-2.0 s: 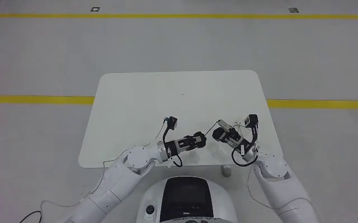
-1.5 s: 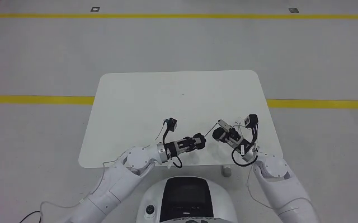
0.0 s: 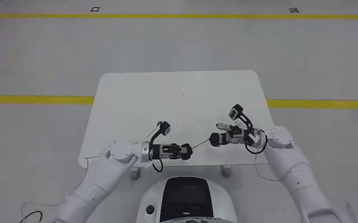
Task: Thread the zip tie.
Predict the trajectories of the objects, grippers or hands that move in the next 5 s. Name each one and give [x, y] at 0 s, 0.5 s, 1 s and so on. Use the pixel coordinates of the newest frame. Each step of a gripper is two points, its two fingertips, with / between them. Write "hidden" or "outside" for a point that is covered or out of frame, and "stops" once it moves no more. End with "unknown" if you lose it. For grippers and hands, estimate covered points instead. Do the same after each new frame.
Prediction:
robot's right gripper: [218, 125]/[209, 141] [214, 126]/[208, 142] [215, 126]/[208, 142] [213, 133]/[207, 147] [213, 133]/[207, 147] [214, 130]/[208, 144] [207, 135]/[205, 141] [210, 135]/[207, 141] [212, 138]/[210, 143] [212, 140]/[211, 145] [209, 142]/[208, 145]

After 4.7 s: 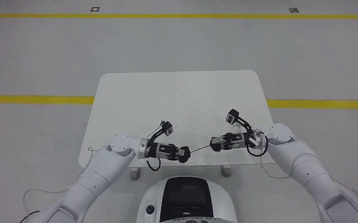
robot's left gripper: [190, 155]/[190, 155] [191, 156]/[191, 156] [191, 156]/[191, 156] [191, 156]/[191, 156] [191, 156]/[191, 156] [191, 156]/[191, 156] [191, 156]/[191, 156] [189, 159]/[189, 152] [187, 160]/[186, 150] [194, 168]/[195, 158] [199, 159]/[200, 147]
robot's right gripper: [211, 141]/[210, 145] [209, 143]/[208, 145] [208, 144]/[208, 146] [208, 145]/[207, 147] [209, 146]/[208, 149] [209, 147]/[209, 149] [209, 148]/[209, 148] [211, 144]/[211, 144] [210, 143]/[210, 143] [207, 145]/[207, 145] [203, 142]/[203, 142]

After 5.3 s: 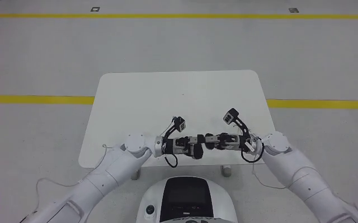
robot's left gripper: [202, 152]/[203, 139] [203, 150]/[203, 136] [202, 149]/[203, 137] [205, 145]/[205, 143] [204, 146]/[204, 144] [204, 146]/[204, 144] [204, 146]/[204, 145] [204, 145]/[204, 144] [203, 144]/[203, 144] [197, 138]/[197, 138] [198, 141]/[198, 141]
robot's right gripper: [203, 140]/[203, 140] [203, 140]/[202, 141] [204, 141]/[204, 141] [205, 142]/[205, 142] [204, 144]/[204, 144] [204, 146]/[204, 146] [204, 146]/[204, 147] [203, 147]/[203, 150] [210, 138]/[207, 149] [216, 131]/[216, 140] [217, 134]/[222, 140]

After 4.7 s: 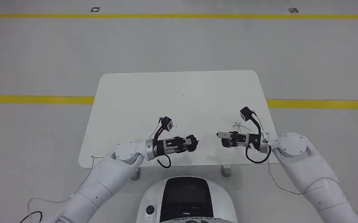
robot's right gripper: [217, 134]/[222, 140] [219, 128]/[229, 134] [219, 129]/[238, 135] [227, 123]/[250, 130] [226, 123]/[249, 130] [229, 121]/[254, 126] [226, 123]/[252, 128] [227, 122]/[253, 126] [234, 124]/[246, 125] [238, 128]/[240, 128] [238, 128]/[242, 129]

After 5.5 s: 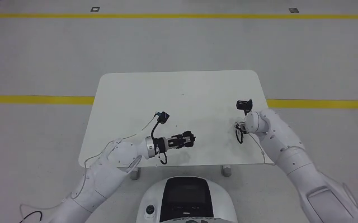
black zip tie: [186, 140] [186, 140] [186, 140] [186, 140] [186, 140] [186, 140] [188, 140] [190, 140] [192, 139] [192, 137] [193, 135]
black zip tie: [241, 129] [241, 129] [241, 129] [241, 130] [243, 127] [243, 123] [235, 119] [227, 115] [220, 114] [216, 116] [211, 118]
robot's left gripper: [194, 138]/[194, 138] [194, 138]/[194, 138] [194, 138]/[194, 138] [194, 138]/[194, 138] [194, 138]/[194, 138] [194, 138]/[194, 138] [194, 138]/[194, 138] [196, 139]/[196, 139] [203, 138]/[203, 138] [201, 133]/[201, 133] [201, 130]/[201, 130]
robot's right gripper: [238, 128]/[242, 128] [238, 129]/[241, 129] [239, 128]/[240, 128] [239, 128]/[239, 129] [241, 123]/[241, 123] [241, 119]/[241, 119] [234, 110]/[234, 110] [227, 110]/[227, 110] [216, 113]/[216, 113] [214, 113]/[215, 113] [208, 116]/[208, 116]

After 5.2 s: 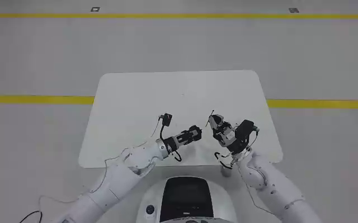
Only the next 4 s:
black zip tie: [209, 119] [209, 120] [210, 121] [205, 121] [201, 122] stops
robot's right gripper: [208, 116]/[208, 116] [208, 120]/[208, 119] [208, 120]/[209, 119] [206, 118]/[206, 118] [202, 120]/[202, 120] stops

